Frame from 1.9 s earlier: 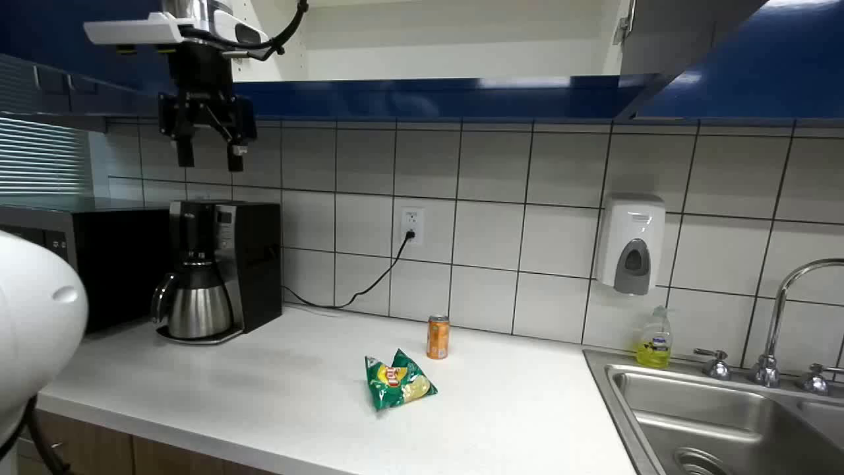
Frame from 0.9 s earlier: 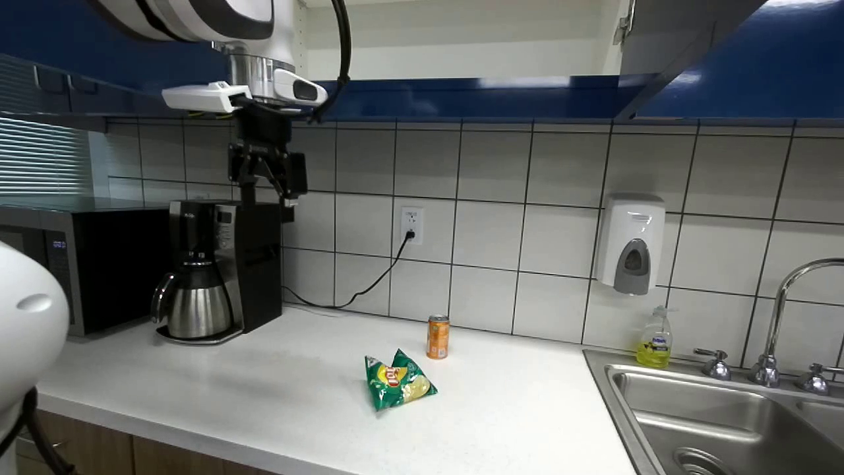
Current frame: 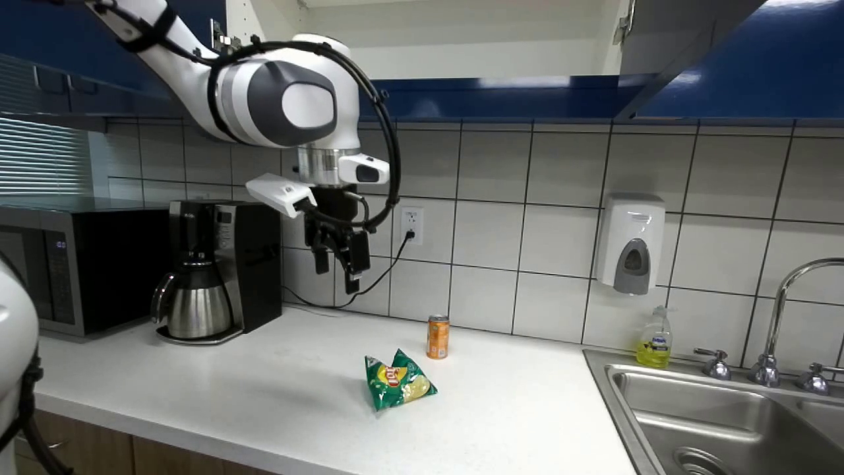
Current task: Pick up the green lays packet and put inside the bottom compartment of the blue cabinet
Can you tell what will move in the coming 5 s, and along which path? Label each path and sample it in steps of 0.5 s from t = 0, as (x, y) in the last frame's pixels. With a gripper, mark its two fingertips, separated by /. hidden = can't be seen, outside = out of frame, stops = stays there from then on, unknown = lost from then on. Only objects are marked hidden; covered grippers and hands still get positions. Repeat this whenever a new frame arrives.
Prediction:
gripper: (354, 291)/(323, 274) (380, 318)/(352, 301) (400, 328)/(375, 310) (407, 344)/(386, 325) (406, 363)/(388, 342) (409, 374)/(391, 352) (410, 379)/(392, 357) (408, 380)/(397, 366) (401, 379)/(400, 378) (401, 378)/(401, 378) (395, 365)/(395, 364)

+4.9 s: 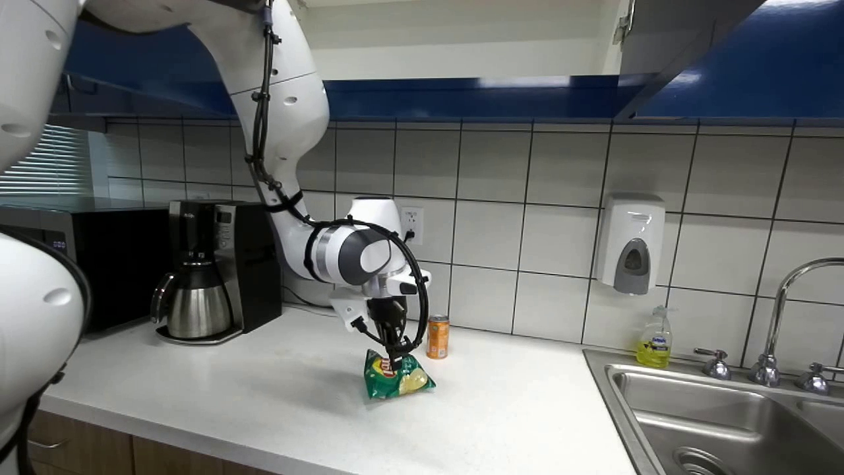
green Lays chips packet: (396, 376) (363, 348) (330, 325) (297, 271) (277, 165) (265, 71) (290, 58) (317, 51) (344, 47) (360, 63) (361, 65)
gripper: (397, 368)/(396, 368) (371, 339)/(370, 339) (336, 317)/(336, 317) (303, 263)/(303, 263) (282, 153)/(281, 153) (271, 57)/(270, 57) (277, 5)/(277, 5) (316, 10)/(316, 11) (348, 37)/(348, 37) (363, 54)/(363, 54) (371, 57)/(363, 59)

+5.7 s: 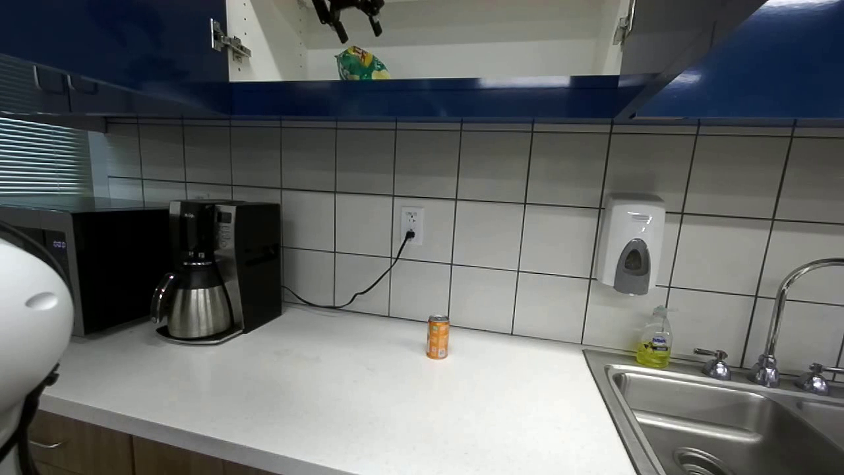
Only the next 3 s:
gripper: (379, 34)/(348, 42) (371, 10)/(337, 18) (331, 6)/(295, 12) (293, 29)/(253, 31) (283, 95)/(240, 96) (272, 151)/(227, 150) (266, 173)/(218, 172)

